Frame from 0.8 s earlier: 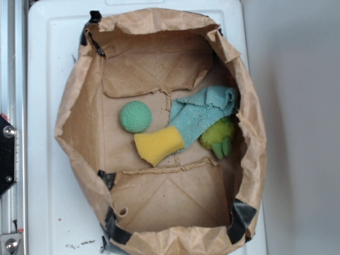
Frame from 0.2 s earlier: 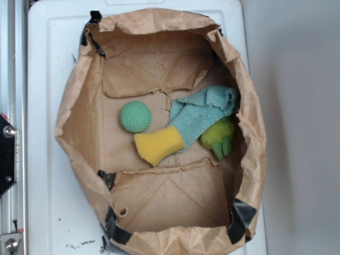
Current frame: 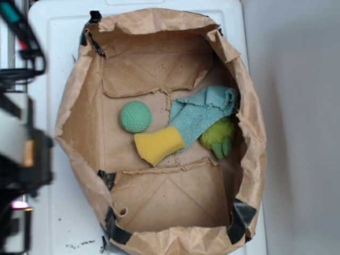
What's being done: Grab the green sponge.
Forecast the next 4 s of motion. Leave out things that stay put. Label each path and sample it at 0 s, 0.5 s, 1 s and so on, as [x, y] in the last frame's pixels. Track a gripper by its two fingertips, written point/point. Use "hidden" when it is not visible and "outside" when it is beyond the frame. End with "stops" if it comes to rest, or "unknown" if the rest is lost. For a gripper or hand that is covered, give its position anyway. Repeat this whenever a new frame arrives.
yellow and green sponge: [159, 145] hidden hidden [159, 145] hidden hidden hidden hidden [160, 138]
black robot gripper: [21, 109]/[21, 173] [114, 104]/[114, 168] [154, 104]/[154, 167] [169, 108]/[169, 167] [173, 114]/[172, 166] [175, 126]/[175, 153] [175, 126]/[175, 150] [178, 122]/[178, 147] [180, 120]/[180, 146]

